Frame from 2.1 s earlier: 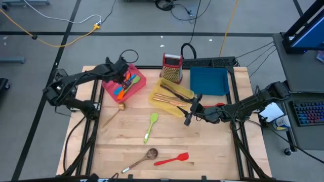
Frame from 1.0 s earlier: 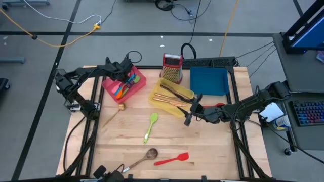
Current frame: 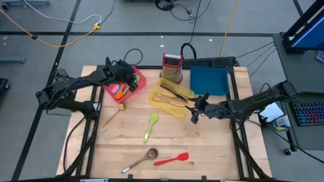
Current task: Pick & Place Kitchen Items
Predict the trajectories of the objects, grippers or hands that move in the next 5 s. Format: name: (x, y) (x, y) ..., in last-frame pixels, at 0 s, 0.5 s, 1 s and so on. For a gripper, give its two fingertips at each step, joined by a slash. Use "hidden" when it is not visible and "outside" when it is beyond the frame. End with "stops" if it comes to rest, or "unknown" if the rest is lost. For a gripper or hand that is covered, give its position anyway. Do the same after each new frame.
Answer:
red spoon: (211, 107) (211, 107) (211, 107) (211, 107) (211, 107) (209, 108) (207, 109) (205, 103) (205, 91) (205, 79) (208, 81)
robot's left gripper: (134, 76)/(136, 78) (139, 83)/(140, 86) (141, 83)/(142, 86) stops
robot's right gripper: (185, 105)/(188, 99) (201, 111)/(202, 105) (205, 110)/(207, 104) (205, 109)/(208, 104) (207, 108)/(209, 104) (205, 107)/(205, 106) (203, 108)/(203, 107) (201, 102)/(201, 101) (198, 88)/(199, 87) (201, 76)/(201, 75) (205, 79)/(206, 79)

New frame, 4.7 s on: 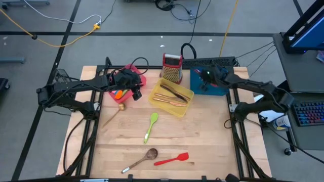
red spoon: (207, 79) (209, 82) (208, 85) stops
robot's left gripper: (142, 83)/(143, 85) (142, 83)/(143, 85) (142, 83)/(143, 85) (142, 83)/(143, 85) (142, 83)/(143, 85) (142, 83)/(143, 85) (142, 83)/(143, 85) (142, 83)/(143, 85) (142, 83)/(143, 85) (143, 86)/(144, 88) (145, 92)/(146, 95)
robot's right gripper: (203, 76)/(204, 75) (205, 81)/(205, 80) (204, 84)/(205, 83) (204, 84)/(205, 83) (203, 85)/(205, 82) (202, 85)/(205, 80) (199, 84)/(202, 79) (192, 95)/(193, 89) (183, 112)/(183, 105) (177, 134)/(175, 127) (173, 150)/(171, 142)

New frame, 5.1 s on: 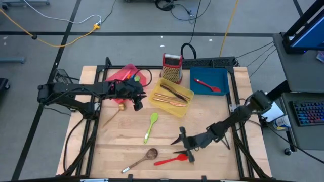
red spatula: (173, 159) (173, 159) (173, 159) (172, 158) (172, 158) (172, 157) (172, 155) (173, 149) (173, 140) (172, 134) (172, 133)
robot's left gripper: (146, 93)/(146, 96) (147, 98)/(148, 101) (148, 104)/(148, 107) (149, 109)/(149, 112) (150, 115)/(150, 117) (150, 135)/(149, 138) (154, 136)/(153, 139) (155, 133)/(154, 139) (157, 134)/(156, 141) (159, 134)/(158, 140) (160, 133)/(160, 139)
robot's right gripper: (173, 153)/(171, 145) (168, 161)/(166, 154) (166, 166)/(164, 159) (165, 162)/(164, 157) (164, 159)/(163, 158) (163, 159)/(162, 158) (163, 158)/(162, 157) (165, 154)/(164, 152) (163, 143)/(163, 141) (162, 136)/(161, 134) (162, 136)/(162, 134)

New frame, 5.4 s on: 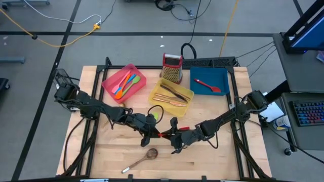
red spatula: (172, 132) (172, 133) (172, 128) (170, 119) (160, 103) (144, 91) (130, 86) (123, 84) stops
robot's left gripper: (160, 135)/(160, 137) (160, 135)/(160, 136) (160, 130)/(160, 131) (161, 123)/(161, 124) (150, 107)/(150, 108) (134, 96)/(134, 97) (125, 90)/(125, 91) (118, 88)/(120, 89) (119, 90)/(120, 91) (117, 88)/(119, 90) (117, 87)/(120, 90)
robot's right gripper: (162, 135)/(161, 133) (162, 135)/(161, 133) (163, 139)/(162, 134) stops

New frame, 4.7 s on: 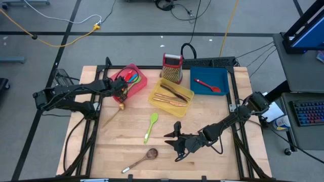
small light wooden ladle: (114, 115) (114, 115) (114, 115) (114, 115) (114, 115) (114, 115) (115, 114) (123, 112) (135, 109) (142, 111) (146, 114)
robot's left gripper: (117, 87)/(120, 90) (117, 85)/(121, 88) (117, 95)/(119, 97) (113, 106)/(115, 109) (113, 109)/(115, 114) (111, 113)/(114, 118) (113, 115)/(115, 117) (122, 114)/(122, 114) (136, 111)/(136, 111) (143, 111)/(143, 112) (146, 115)/(146, 116)
robot's right gripper: (165, 141)/(164, 136) (165, 141)/(164, 136) (165, 141)/(164, 136) (165, 141)/(164, 136) (165, 141)/(164, 136) (165, 141)/(164, 136) (164, 141)/(164, 136) (164, 140)/(164, 135) (160, 131)/(162, 127) (154, 120)/(156, 116) (149, 117)/(150, 112)

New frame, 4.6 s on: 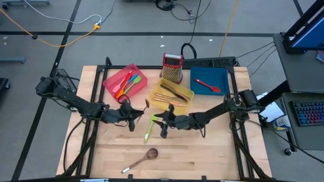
small light wooden ladle: (143, 112) (147, 114) (150, 116) (152, 116) (153, 118) (153, 120) (166, 115) (185, 101) (198, 87) (206, 82) (209, 84)
robot's left gripper: (144, 112)/(144, 113) (148, 116)/(148, 117) (152, 117)/(152, 117) (153, 118)/(153, 118) (153, 118)/(153, 120) stops
robot's right gripper: (153, 119)/(154, 115) (149, 117)/(150, 113) (149, 117)/(149, 113) (149, 115)/(149, 114) (149, 116)/(149, 116) (151, 120)/(151, 119) (159, 114)/(159, 114) (182, 95)/(182, 94) (200, 79)/(200, 79) (205, 77)/(206, 77) (210, 82)/(210, 82)

